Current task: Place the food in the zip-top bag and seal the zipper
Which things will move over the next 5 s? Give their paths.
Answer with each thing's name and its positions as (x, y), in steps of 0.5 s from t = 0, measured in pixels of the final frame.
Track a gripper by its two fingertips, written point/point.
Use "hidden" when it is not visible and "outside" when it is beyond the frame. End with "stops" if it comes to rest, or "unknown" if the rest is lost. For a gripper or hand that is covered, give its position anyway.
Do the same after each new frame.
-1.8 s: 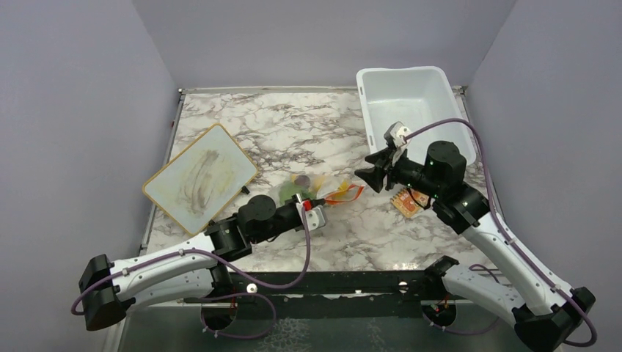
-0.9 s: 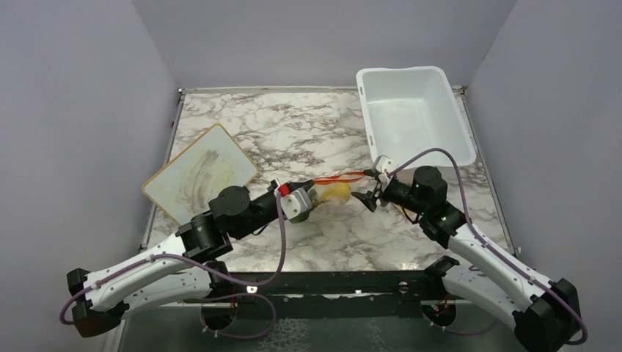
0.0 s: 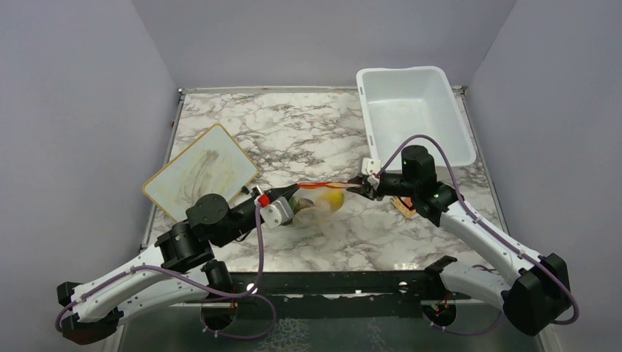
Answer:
clear zip-top bag of food with red zipper: (320, 202) (338, 190) (336, 194) (329, 200) (327, 201) (325, 202) (322, 205) (316, 211) (312, 214) (309, 217) (310, 219)
robot's left gripper: (299, 185)/(299, 185) (302, 178)/(307, 185) (323, 171)/(334, 203) (338, 172)/(347, 202) (335, 171)/(343, 203) (333, 175)/(338, 203) (334, 178)/(338, 210) (331, 189)/(331, 189) (320, 191)/(320, 191) (318, 197)/(318, 197) (319, 202)/(319, 202)
robot's right gripper: (347, 187)/(348, 182) (348, 167)/(348, 166) (343, 182)/(342, 181) (340, 186)/(340, 184) (339, 189)/(339, 188) (337, 189)/(336, 187) (334, 187)/(334, 185) (334, 191)/(332, 183) (341, 201)/(338, 183) (340, 196)/(337, 175) (337, 197)/(333, 177)

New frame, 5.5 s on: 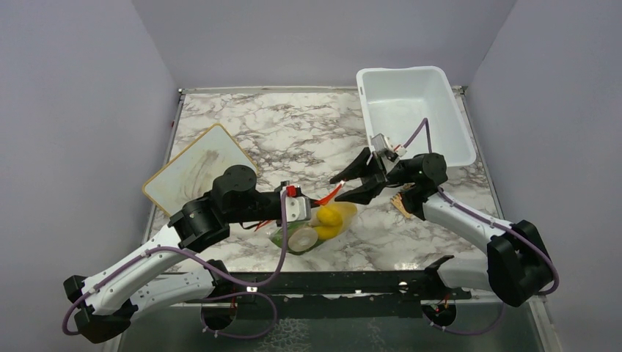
robot's left gripper: (320, 204)/(321, 204) (318, 189)/(321, 209) (329, 174)/(336, 193) (335, 174)/(339, 187) (336, 176)/(339, 186) (337, 181)/(338, 183) (334, 188)/(334, 189) (330, 191)/(330, 191) (324, 195)/(325, 195) (317, 201)/(317, 202) (320, 202)/(320, 202)

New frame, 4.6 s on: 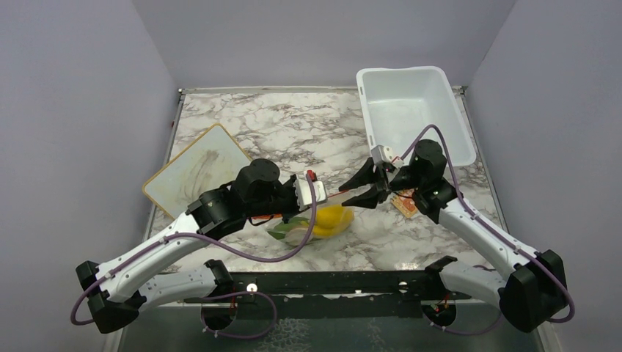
clear zip-top bag of food with red zipper: (310, 219) (311, 220) (311, 219) (318, 215) (331, 205) (335, 203) (335, 202) (336, 202) (336, 201) (329, 194) (327, 193)
robot's left gripper: (318, 202)/(318, 202) (320, 202)/(320, 202) (319, 201)/(319, 201) (313, 202)/(313, 203) (304, 203)/(304, 204) (288, 204)/(288, 205) (279, 202)/(279, 203) (280, 210)/(280, 210) (290, 193)/(291, 194) (282, 161)/(304, 187) (271, 149)/(302, 167)
robot's right gripper: (342, 203)/(339, 190) (336, 198)/(335, 194) (336, 190)/(336, 188) (343, 181)/(343, 180) (355, 172)/(356, 170) (363, 166)/(364, 165) (365, 169)/(366, 168) (369, 179)/(370, 177) (358, 146)/(362, 142) (366, 144)/(388, 125) (380, 142)/(406, 136)

